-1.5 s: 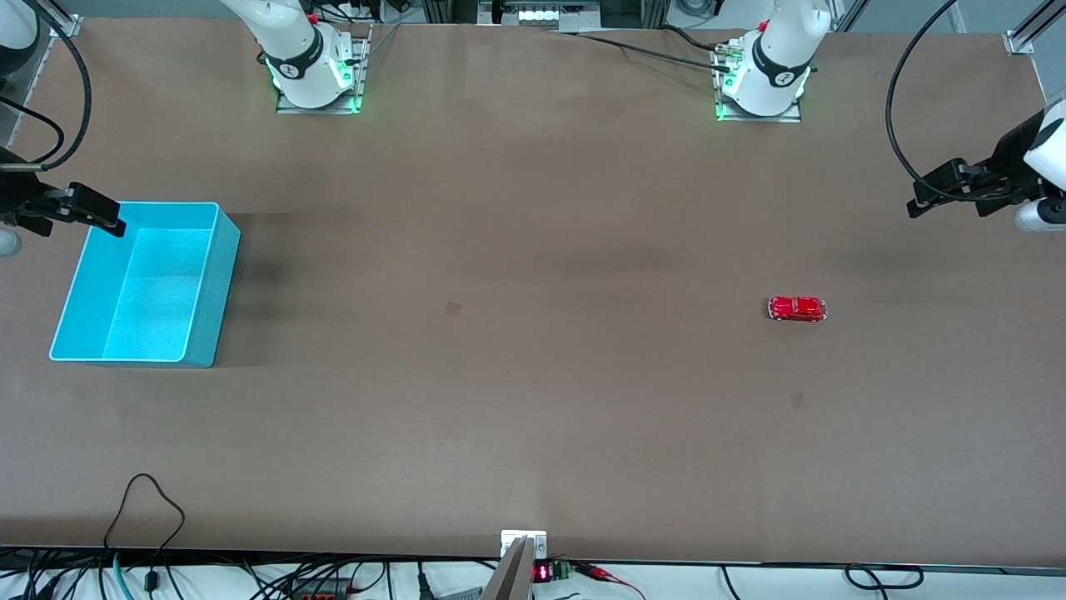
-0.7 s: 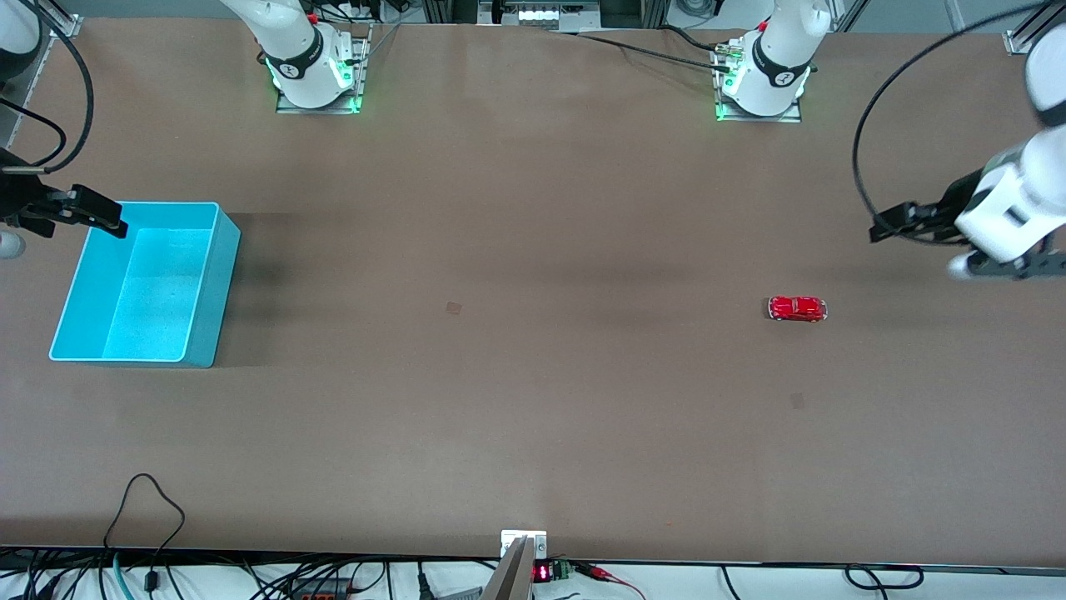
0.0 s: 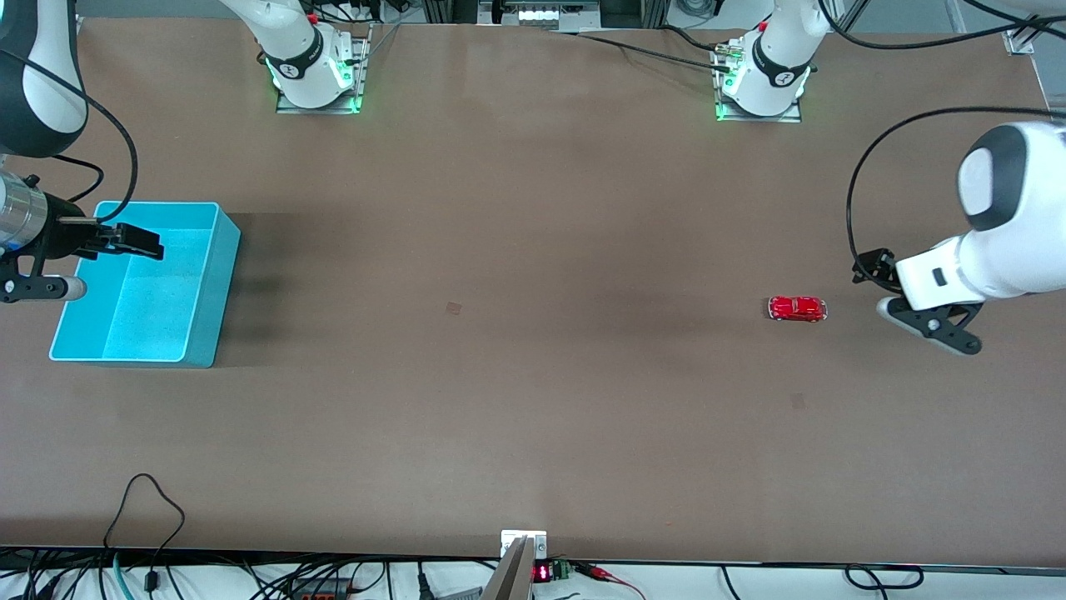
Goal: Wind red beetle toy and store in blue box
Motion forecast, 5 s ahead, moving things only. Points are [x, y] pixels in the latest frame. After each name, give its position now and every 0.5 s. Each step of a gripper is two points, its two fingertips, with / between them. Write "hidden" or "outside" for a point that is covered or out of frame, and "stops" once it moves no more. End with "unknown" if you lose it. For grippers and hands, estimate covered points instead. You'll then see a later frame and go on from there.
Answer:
robot's left gripper: [858, 278]/[908, 303] [840, 283]/[870, 324] [830, 279]/[840, 325] [818, 279]/[825, 322] [819, 278]/[826, 320] [812, 276]/[818, 318] [804, 279]/[809, 317] [804, 286]/[807, 315] [805, 294]/[807, 313] stops

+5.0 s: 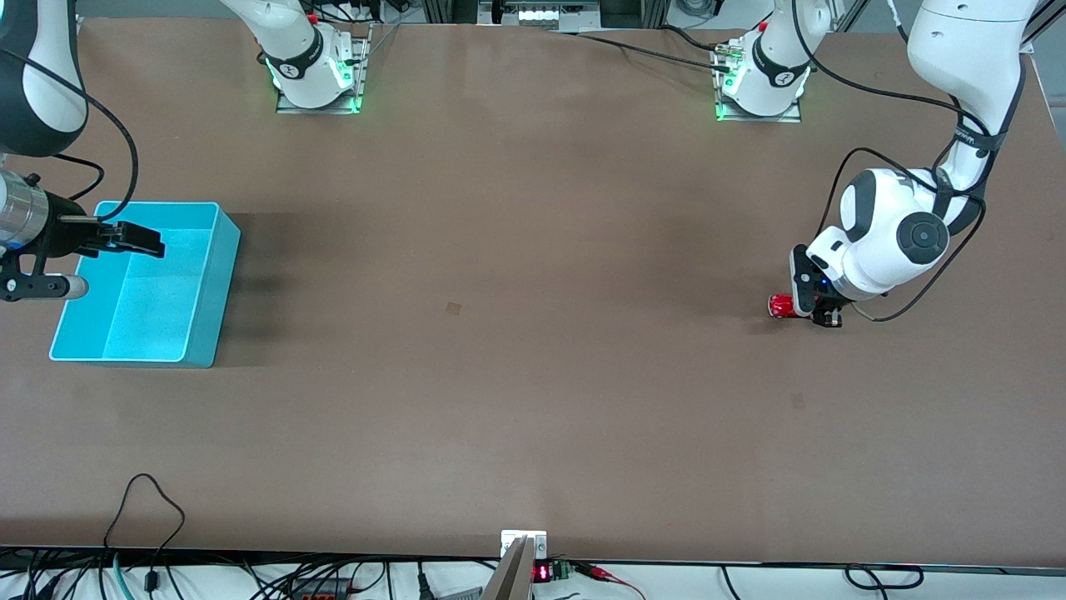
red beetle toy car: [796, 307] [816, 305] [837, 304] [858, 302] [855, 302] [763, 300] [562, 293] [380, 285] [279, 279] [265, 278] [265, 278]
robot's left gripper: [805, 295]/[807, 312] [807, 295]/[809, 312] [839, 292]/[843, 310] [869, 290]/[872, 308] [871, 277]/[873, 308] [890, 265]/[889, 311] [861, 276]/[865, 324] [858, 292]/[890, 336] [874, 313]/[932, 331] [921, 288]/[986, 288] [931, 261]/[999, 260]
robot's right gripper: [99, 250]/[159, 249] [98, 250]/[159, 249] [98, 250]/[159, 249] [98, 250]/[159, 249] [100, 247]/[161, 246] [99, 247]/[159, 246] [94, 246]/[154, 246] [95, 246]/[155, 246] [97, 247]/[157, 247] [137, 243]/[194, 239] [184, 253]/[231, 231]

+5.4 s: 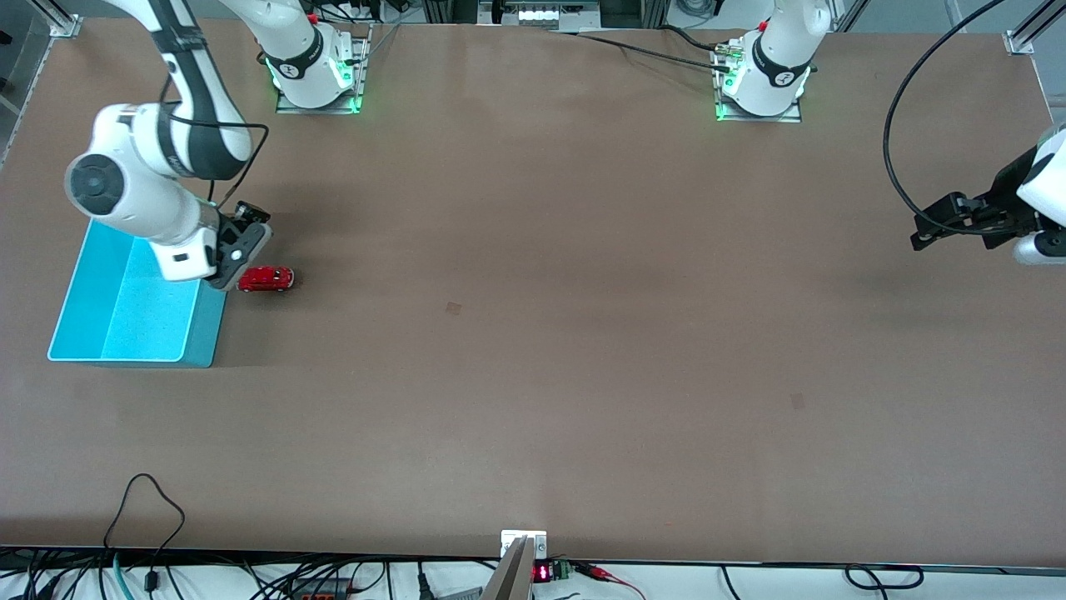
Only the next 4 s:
red beetle toy car: [265, 278] [265, 278] [256, 283] [247, 287] [239, 291] [168, 284] [169, 271] [176, 263] [177, 262]
robot's left gripper: [918, 244]/[983, 243] [910, 237]/[975, 236] [911, 241]/[976, 240] [905, 236]/[969, 235] [907, 235]/[971, 234] [907, 235]/[972, 234] [907, 236]/[971, 234] [904, 237]/[968, 236] [899, 236]/[962, 236]
robot's right gripper: [235, 267]/[263, 229] [254, 279]/[270, 239] [255, 287]/[265, 249] [258, 286]/[264, 268] [227, 294]/[243, 278] [155, 279]/[179, 272] [157, 260]/[179, 260] [165, 253]/[185, 254] [140, 263]/[177, 265]

